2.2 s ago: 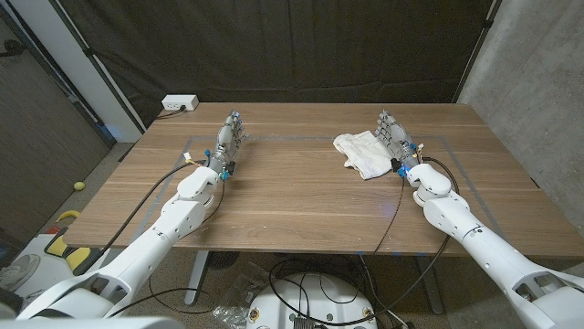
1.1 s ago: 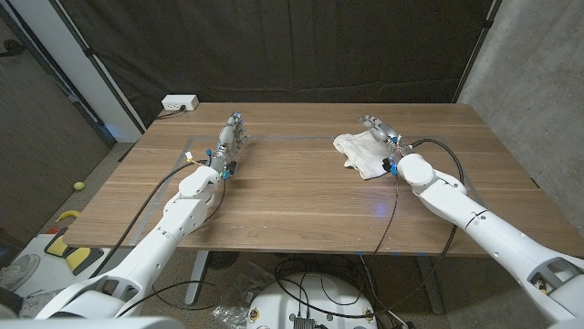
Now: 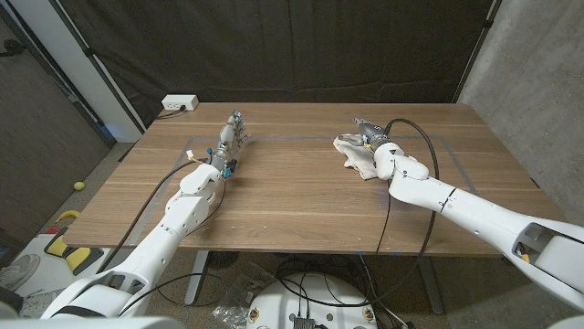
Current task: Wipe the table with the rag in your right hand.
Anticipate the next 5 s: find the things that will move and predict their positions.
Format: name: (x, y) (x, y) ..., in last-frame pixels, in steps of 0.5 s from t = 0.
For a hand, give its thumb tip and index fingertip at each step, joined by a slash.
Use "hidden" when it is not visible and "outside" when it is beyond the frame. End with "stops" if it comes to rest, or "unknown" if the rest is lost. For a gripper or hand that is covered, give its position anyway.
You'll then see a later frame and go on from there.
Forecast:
white cloth rag: (364, 154) (364, 154) (363, 154) (362, 155) (358, 159) (352, 161) (343, 155) (331, 148) (315, 145) (298, 143) (289, 148)
right robot hand: (357, 134)/(354, 120) (349, 143)/(354, 128) (344, 150)/(351, 139) (347, 149)/(352, 142) (348, 146)/(352, 141) (344, 146)/(347, 141) (337, 139)/(341, 134) (326, 132)/(330, 126) (309, 128)/(313, 121) (290, 125)/(293, 119) (279, 133)/(282, 127)

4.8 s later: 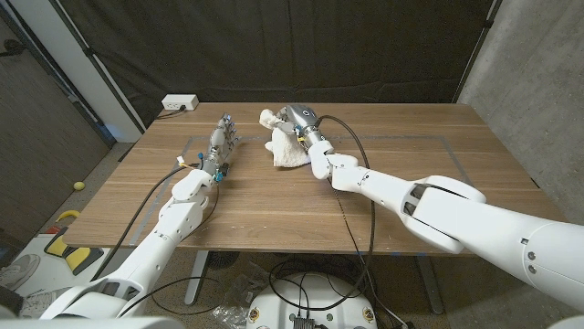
white cloth rag: (287, 142) (292, 157) (299, 159) (306, 161) (311, 161) (309, 164) (295, 171) (282, 179) (278, 178) (279, 180) (280, 184)
right robot hand: (277, 124)/(280, 118) (282, 146)/(286, 140) (288, 148)/(292, 142) (295, 149)/(297, 143) (300, 150)/(302, 145) (297, 153)/(299, 147) (282, 158)/(283, 152) (266, 164)/(267, 156) (261, 162)/(261, 154) (261, 165)/(262, 158) (264, 171)/(264, 164)

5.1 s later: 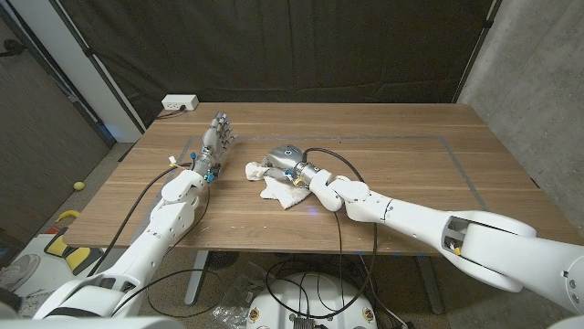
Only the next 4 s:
white cloth rag: (280, 185) (276, 178) (273, 168) (283, 161) (294, 154) (304, 149) (313, 144) stops
right robot hand: (265, 173)/(265, 165) (261, 167)/(261, 161) (260, 156)/(260, 150) (270, 149)/(270, 142) (280, 144)/(281, 136) (291, 143)/(294, 134) (295, 138)/(300, 128) (278, 117)/(287, 113) (283, 101)/(291, 99)

